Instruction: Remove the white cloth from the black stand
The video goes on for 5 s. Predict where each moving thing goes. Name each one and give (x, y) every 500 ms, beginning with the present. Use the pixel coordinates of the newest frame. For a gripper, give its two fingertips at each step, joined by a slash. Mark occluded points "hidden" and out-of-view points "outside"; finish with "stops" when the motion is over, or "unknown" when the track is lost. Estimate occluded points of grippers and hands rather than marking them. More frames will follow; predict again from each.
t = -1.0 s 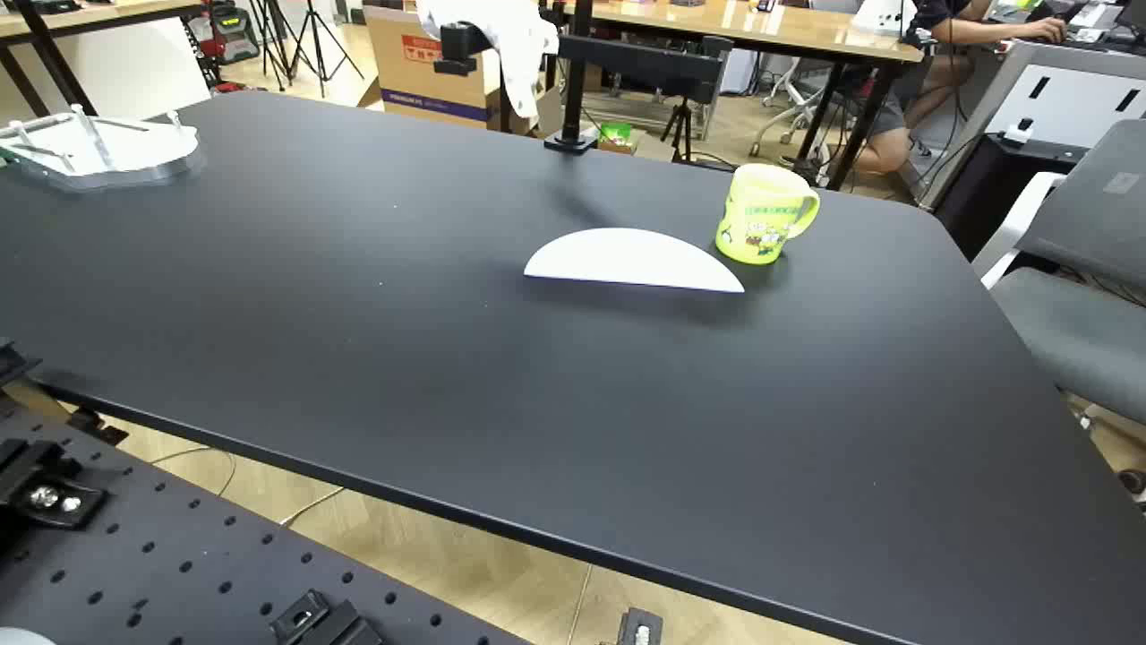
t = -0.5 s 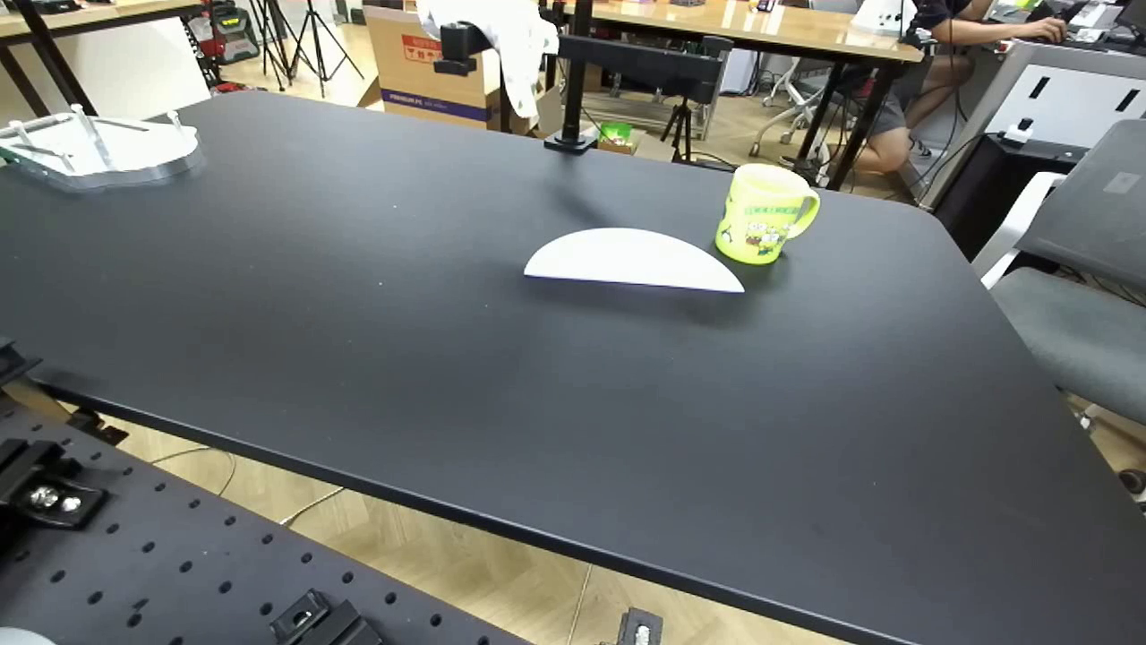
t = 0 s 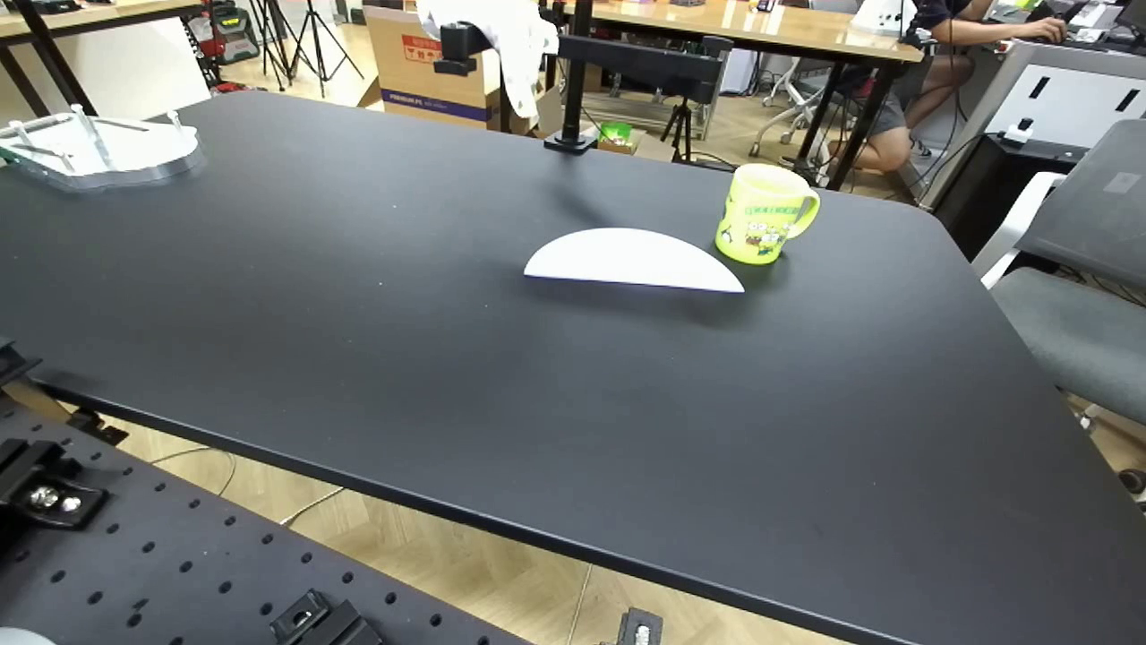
white cloth: (498, 38) (498, 38) (498, 38) (498, 38) (498, 38) (501, 35) (497, 27) (468, 19) (400, 59) (345, 146) (360, 177)
black robot gripper: outside outside outside outside outside outside outside outside outside (345, 61)/(356, 61) (342, 111)/(362, 111)

